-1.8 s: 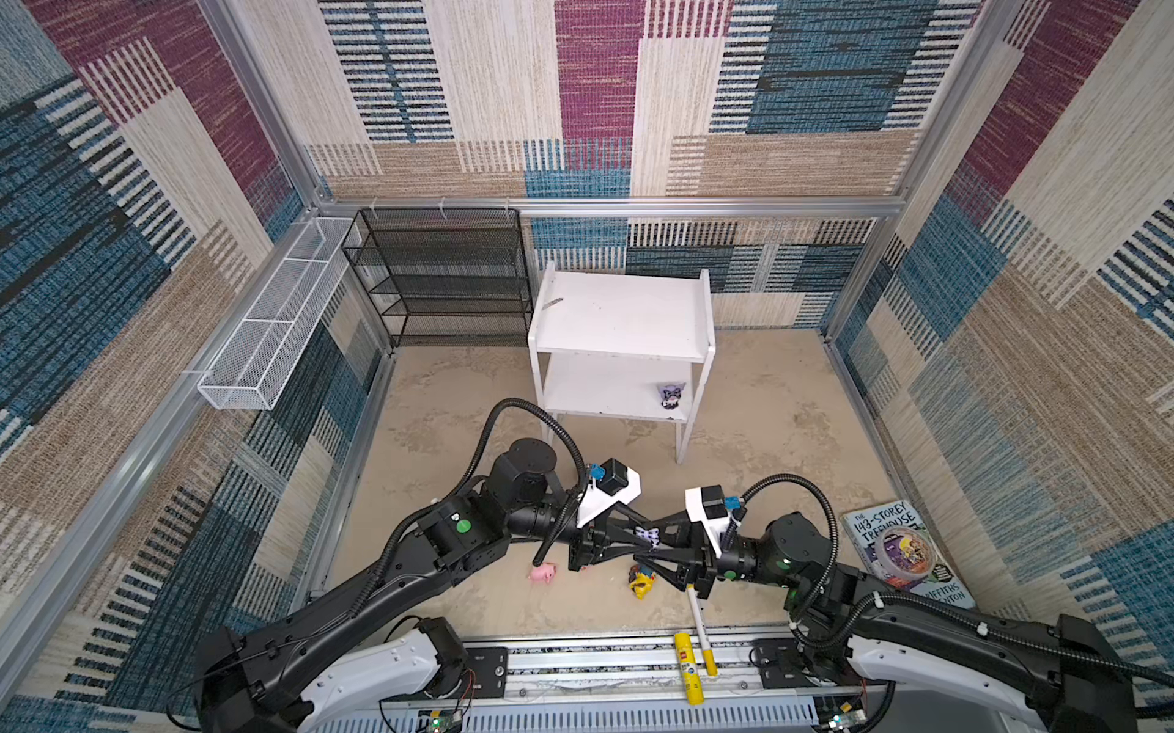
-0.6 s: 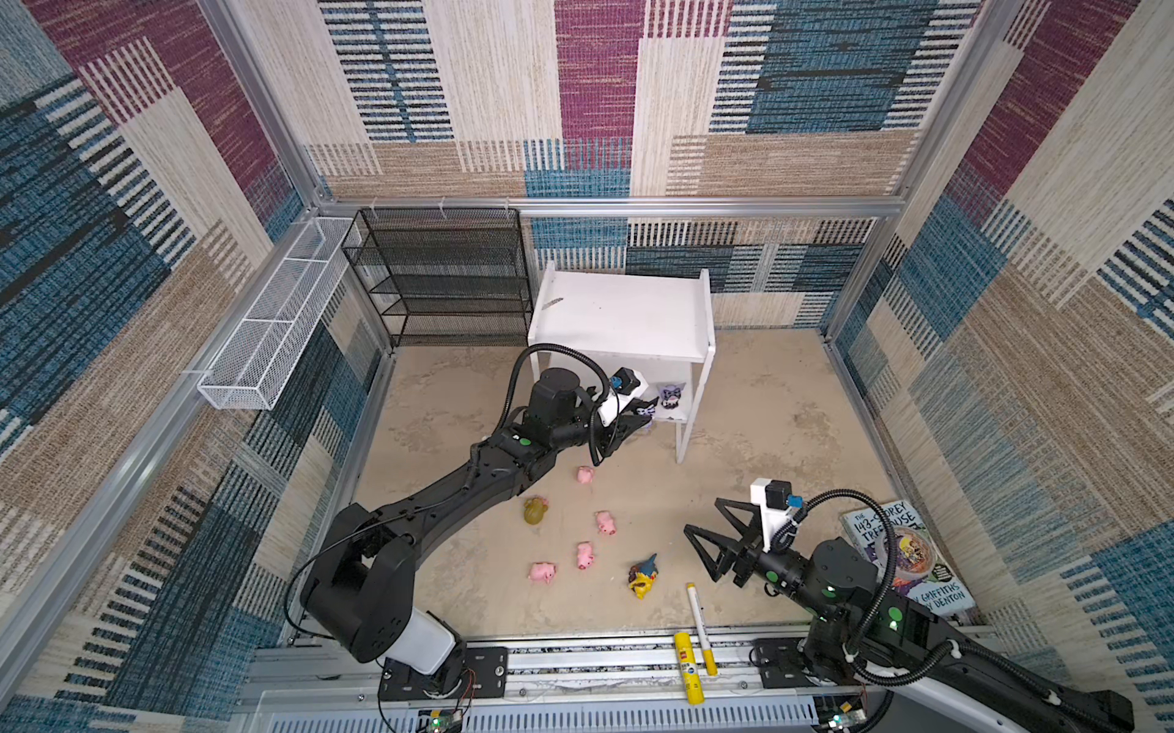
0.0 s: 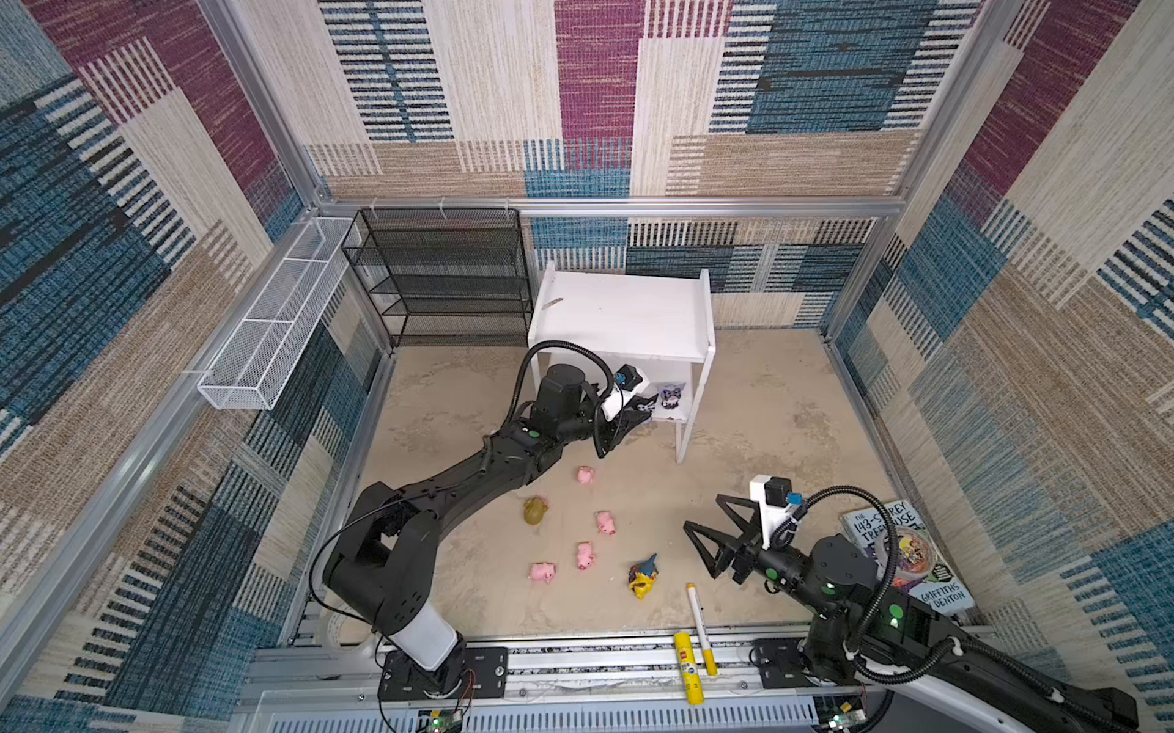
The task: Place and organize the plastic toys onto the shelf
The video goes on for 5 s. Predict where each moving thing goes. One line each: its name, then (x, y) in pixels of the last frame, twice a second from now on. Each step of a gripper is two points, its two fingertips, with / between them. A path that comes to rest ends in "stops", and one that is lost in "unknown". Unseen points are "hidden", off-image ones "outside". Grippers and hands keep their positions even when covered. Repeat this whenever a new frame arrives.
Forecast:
robot's left gripper: (641, 402)/(649, 414) (636, 395)/(644, 406) (638, 392)/(646, 403) (638, 388)/(647, 402) (632, 383)/(649, 407) (625, 381)/(645, 407) (625, 380)/(645, 406) (624, 379)/(644, 405) (622, 379)/(643, 404) (612, 383)/(636, 411) (596, 431)/(625, 460)
robot's right gripper: (685, 525)/(716, 500) (685, 526)/(715, 500) (683, 529)/(713, 503) (683, 530)/(713, 504) (684, 531)/(713, 504) (683, 531)/(712, 505) (685, 531)/(713, 504) (686, 531)/(713, 504) (686, 531)/(713, 505) (685, 532)/(712, 505) (659, 555)/(690, 534)

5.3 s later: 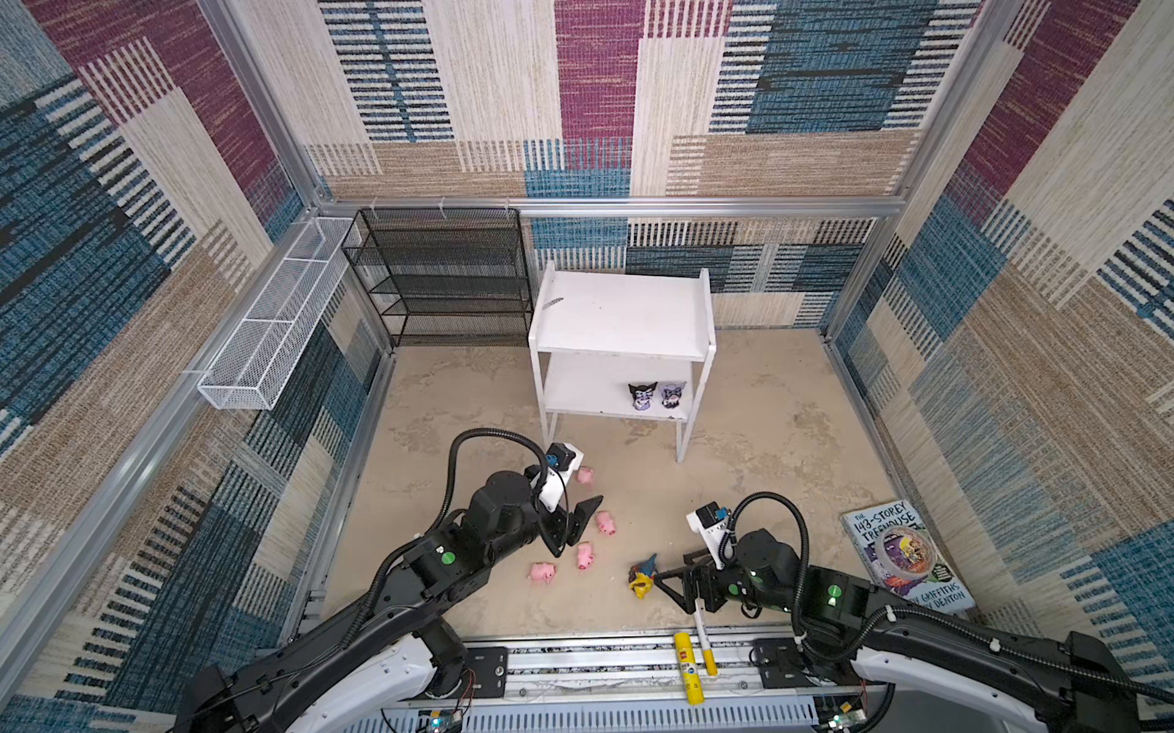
yellow figure with blue hat: (642, 577) (642, 577) (638, 572) (634, 567) (631, 559) (631, 546) (630, 535) (627, 536) (628, 540) (633, 549) (636, 555)
robot's left gripper: (569, 472)/(601, 498) (609, 556)/(628, 583) (630, 562)/(643, 581) (636, 563)/(637, 565) (617, 549)/(619, 551) (614, 535)/(615, 538) (612, 529)/(613, 532) (609, 523)/(609, 526) (588, 499)/(608, 534) (615, 500)/(630, 538) (626, 538)/(633, 573)
robot's right gripper: (655, 580)/(684, 561) (665, 570)/(701, 563) (677, 558)/(713, 557) (672, 560)/(707, 556) (659, 565)/(680, 553) (631, 563)/(639, 537) (624, 559)/(625, 537) (622, 551)/(622, 536) (620, 551)/(621, 533) (629, 564)/(632, 545) (632, 575)/(634, 553)

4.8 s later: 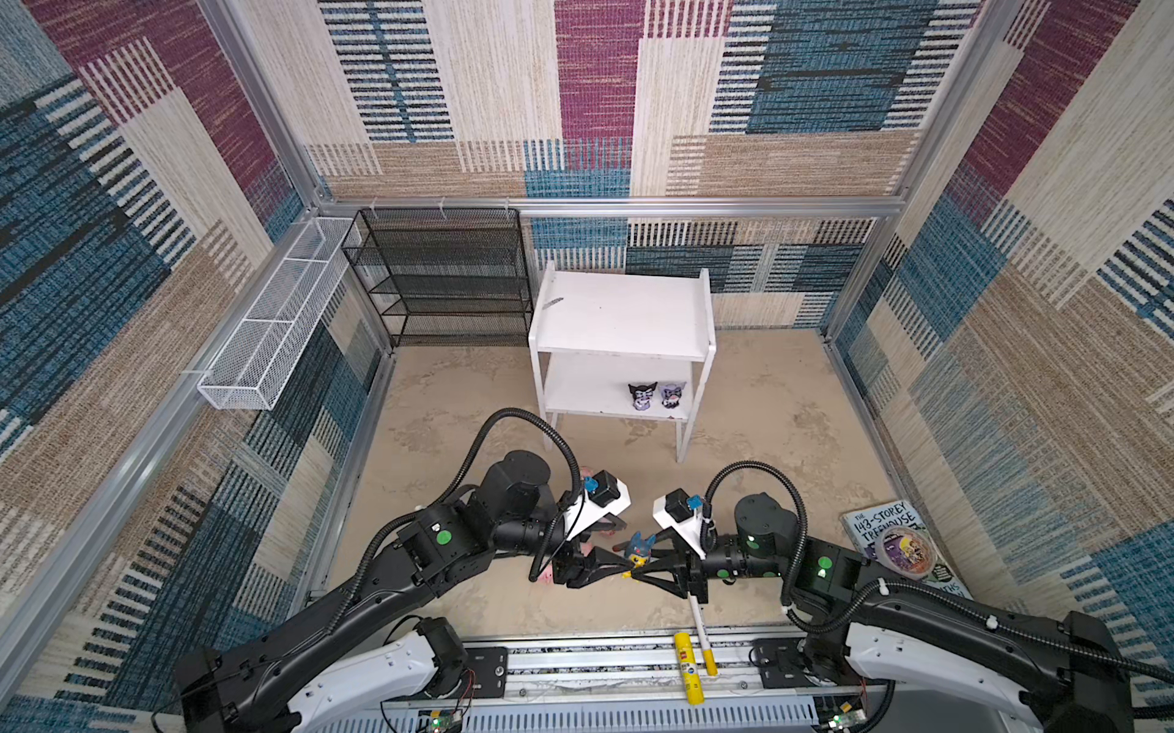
yellow figure with blue hat: (638, 552) (633, 559) (633, 566) (633, 566) (630, 568) (629, 566) (629, 564) (628, 562) (628, 559) (626, 546) (624, 521)
robot's left gripper: (623, 526)/(632, 565) (634, 545)/(638, 572) (641, 554)/(642, 565) (640, 553)/(642, 566) (637, 553)/(638, 566) (635, 551)/(637, 564) (633, 546)/(636, 560) (633, 544)/(635, 558) (630, 539)/(635, 568) (630, 544)/(635, 567) (626, 505)/(634, 525)

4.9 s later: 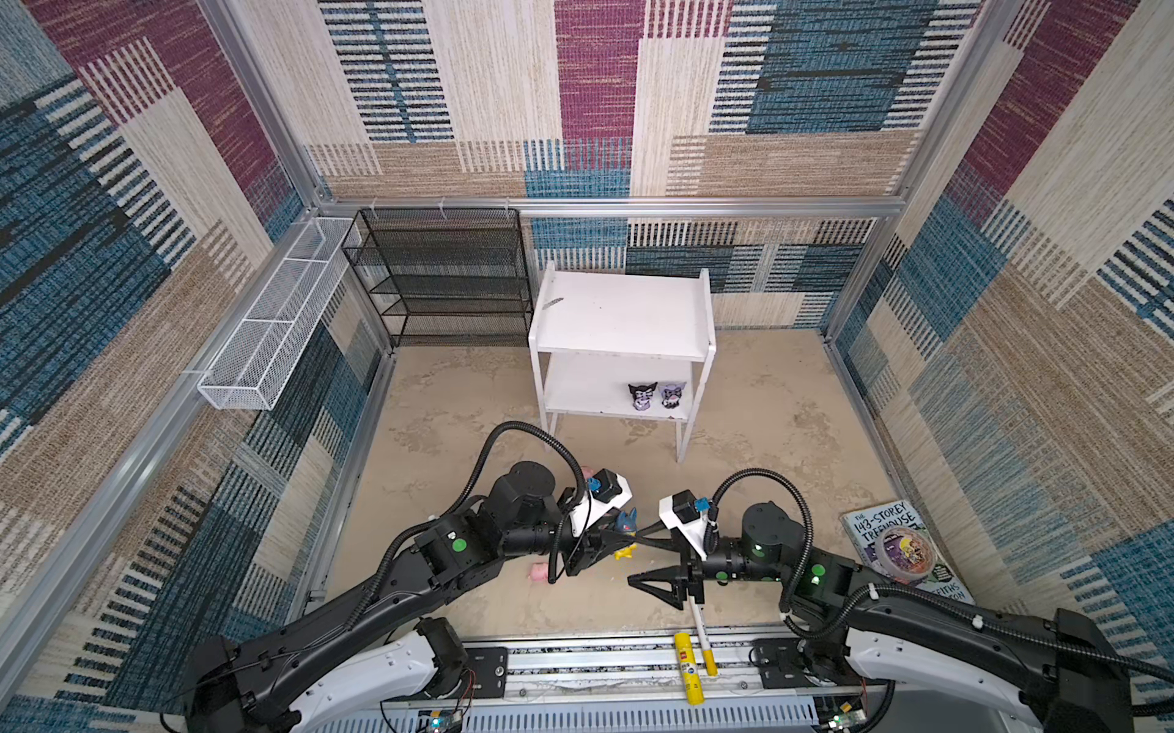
yellow figure with blue hat: (624, 535) (626, 465) (618, 434) hidden hidden hidden hidden hidden hidden (613, 396) (610, 397)
robot's left gripper: (625, 518)/(633, 539) (625, 454)/(635, 471) (620, 419)/(629, 436) (612, 404)/(620, 420) (612, 393)/(620, 410) (611, 385)/(620, 401) (611, 383)/(620, 398) stops
robot's right gripper: (629, 580)/(632, 540) (657, 570)/(669, 530) stops

